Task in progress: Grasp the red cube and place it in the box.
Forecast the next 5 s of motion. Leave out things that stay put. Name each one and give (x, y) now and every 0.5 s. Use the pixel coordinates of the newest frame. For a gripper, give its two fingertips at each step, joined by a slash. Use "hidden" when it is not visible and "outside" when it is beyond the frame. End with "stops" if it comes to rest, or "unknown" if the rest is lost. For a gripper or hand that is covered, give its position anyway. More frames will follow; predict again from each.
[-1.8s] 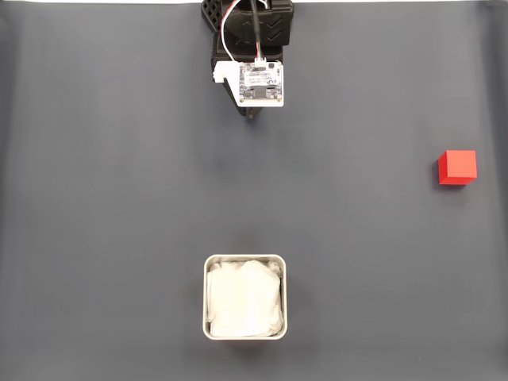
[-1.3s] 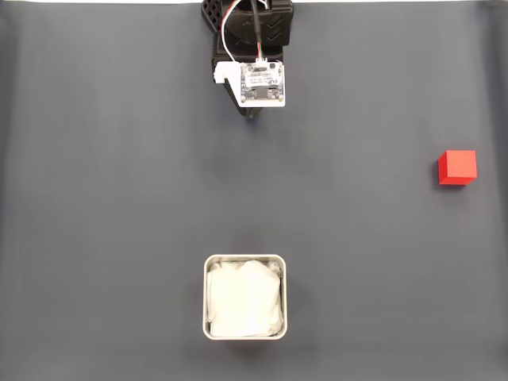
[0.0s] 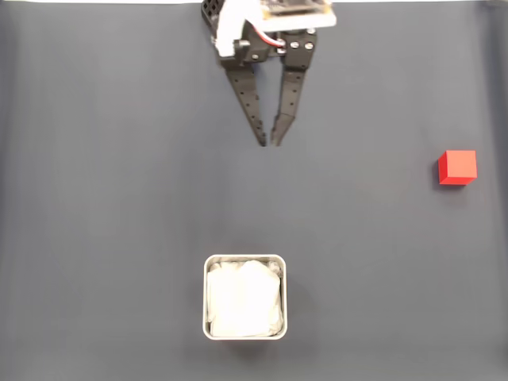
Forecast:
black robot gripper: (264, 145)/(275, 145) (338, 143)/(349, 140) (391, 128)/(401, 122) (416, 120)/(426, 113) (437, 117)/(449, 103) (442, 131)/(468, 93) (445, 146)/(475, 92) (449, 162)/(478, 105) (456, 179)/(481, 121) (455, 187)/(480, 131) (456, 193)/(481, 138)

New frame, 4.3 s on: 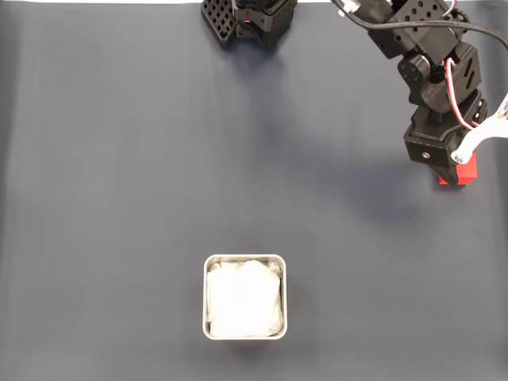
black robot gripper: (455, 185)/(479, 129) (455, 191)/(481, 135) (461, 192)/(486, 138) (466, 189)/(489, 135) (462, 186)/(485, 133) (454, 182)/(479, 131) (450, 177)/(477, 128) (450, 175)/(477, 128) (448, 175)/(475, 133) (447, 176)/(472, 140) (448, 178)/(470, 146)

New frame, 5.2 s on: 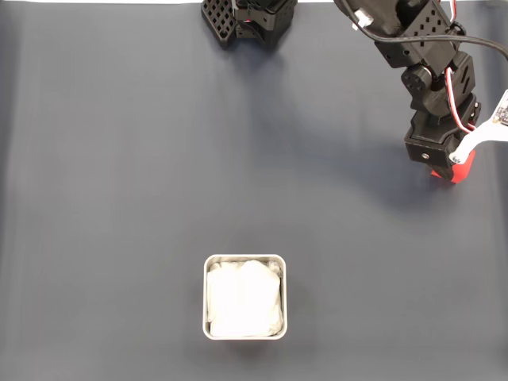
red cube: (453, 164) (452, 167) (454, 167) (457, 167) (449, 184) (416, 213) (364, 247) (319, 265) (274, 280) (259, 290) (251, 296)
black robot gripper: (449, 179)/(468, 149) (448, 180)/(466, 154) (449, 181)/(468, 153) (450, 182)/(471, 151) (440, 199)/(468, 168) (402, 228)/(438, 203) (344, 259)/(387, 244) (297, 274)/(345, 271) (252, 288)/(298, 290) (237, 296)/(283, 300) (229, 300)/(275, 307)

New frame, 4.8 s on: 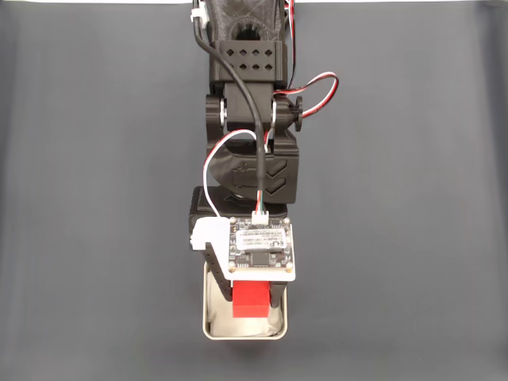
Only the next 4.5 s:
red cube: (251, 295) (251, 296) (249, 297) (244, 298) (239, 298) stops
black robot gripper: (229, 300)/(275, 306) (229, 301)/(275, 307) (230, 302)/(287, 303) (230, 301)/(316, 290) (230, 301)/(345, 277) (237, 266)/(329, 246) (249, 209)/(283, 203) (248, 152)/(258, 154) (244, 122)/(253, 124) (244, 115)/(252, 119)

